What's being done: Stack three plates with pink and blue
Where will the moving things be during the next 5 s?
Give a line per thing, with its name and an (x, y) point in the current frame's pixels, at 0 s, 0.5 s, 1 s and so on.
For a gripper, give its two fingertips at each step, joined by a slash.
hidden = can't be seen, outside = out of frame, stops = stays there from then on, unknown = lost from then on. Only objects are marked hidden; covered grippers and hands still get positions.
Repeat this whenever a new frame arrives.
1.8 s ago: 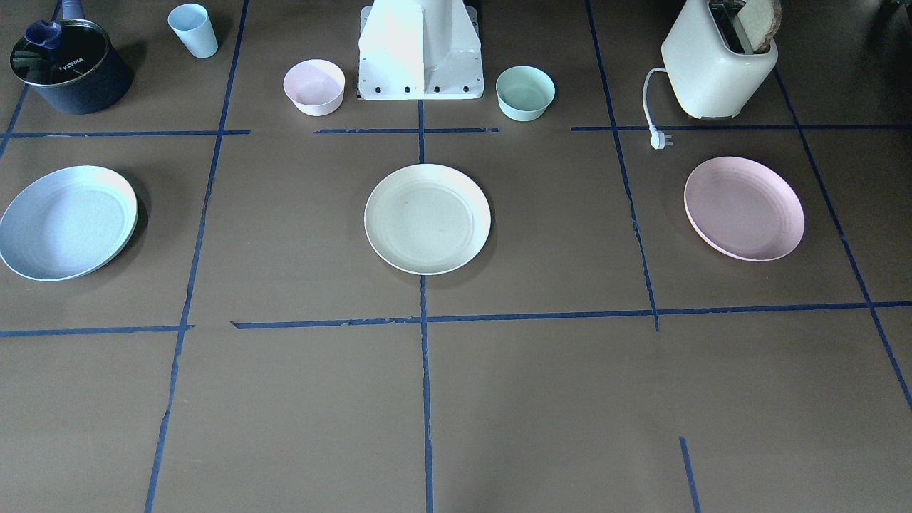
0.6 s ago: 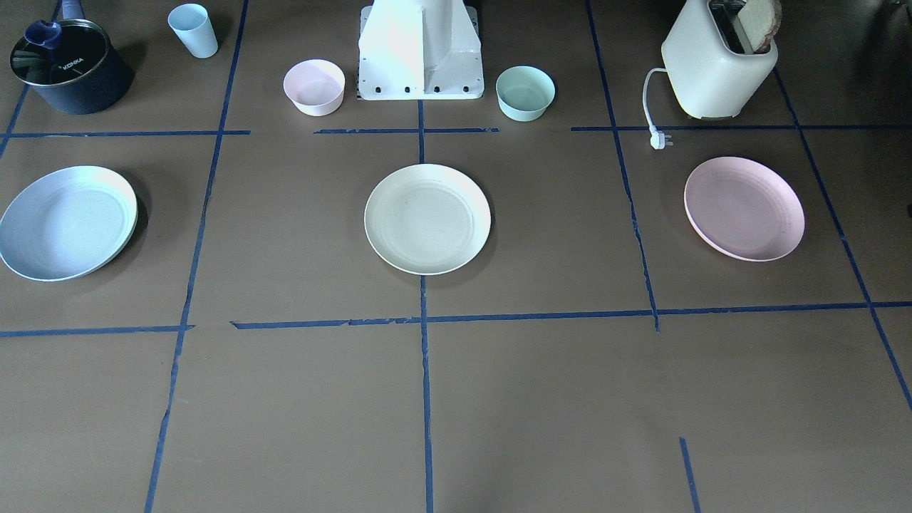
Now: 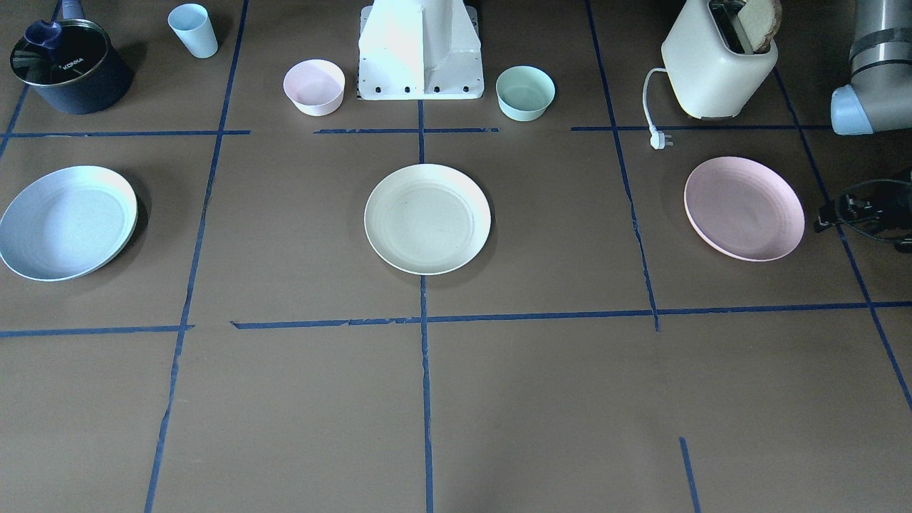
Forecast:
pink plate: (744, 208) (740, 208) (703, 207) (587, 203) (475, 200) (454, 207) (432, 215) stops
light blue plate: (67, 222) (67, 222) (67, 222) (67, 222) (67, 222) (67, 222) (67, 222) (67, 222) (70, 223) (75, 223) (149, 217)
robot's left gripper: (862, 233)/(816, 229) (813, 236)/(780, 232) (774, 230)/(770, 229) (687, 245)/(685, 244) (530, 223)/(528, 222) (493, 214)/(489, 211) (519, 230)/(483, 209) (539, 222)/(497, 199) stops
robot's right gripper: outside outside outside outside outside outside outside outside (8, 240)/outside (3, 243)/outside (22, 243)/(18, 244)

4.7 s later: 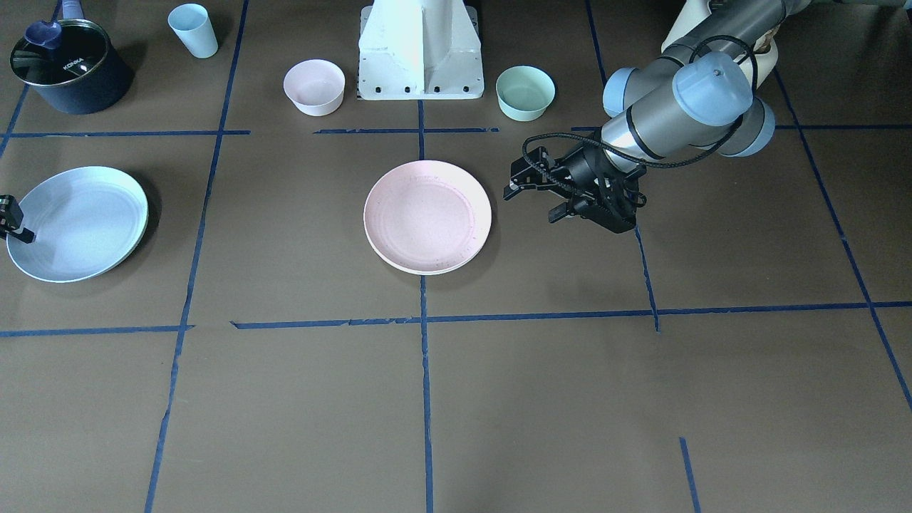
light blue plate: (77, 224) (184, 213) (291, 203) (386, 197) (428, 215) stops
robot's left gripper: (544, 219)/(502, 197) (542, 217)/(500, 195) (542, 216)/(501, 195) (543, 217)/(501, 195) (544, 216)/(502, 194) (591, 233)/(550, 213) (737, 259)/(693, 238) outside/(858, 239) outside outside outside
robot's right gripper: (4, 243)/outside (58, 238)/(56, 239) (194, 221)/(192, 222) (316, 205)/(314, 206) (358, 208)/(344, 214) (245, 243)/(206, 253) (33, 284)/outside outside outside outside outside

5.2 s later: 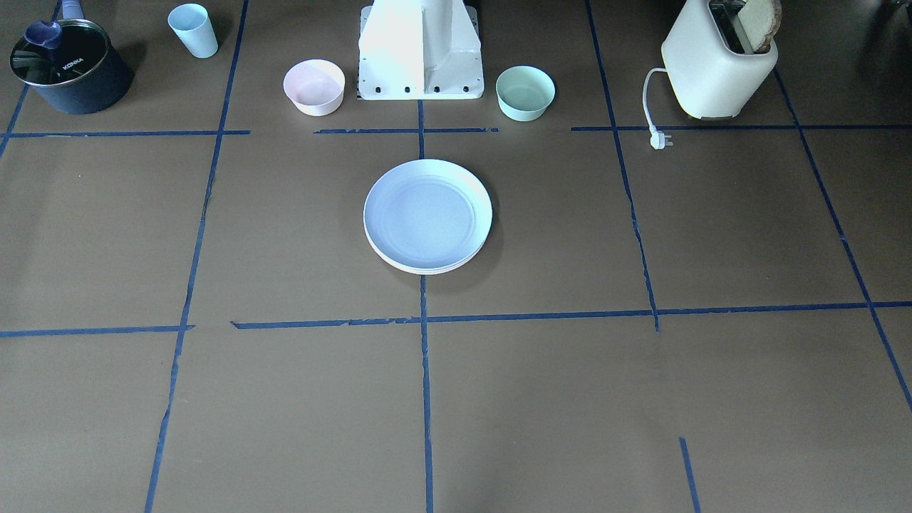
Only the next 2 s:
robot's left gripper: outside outside/(909, 175) outside/(910, 187) stops

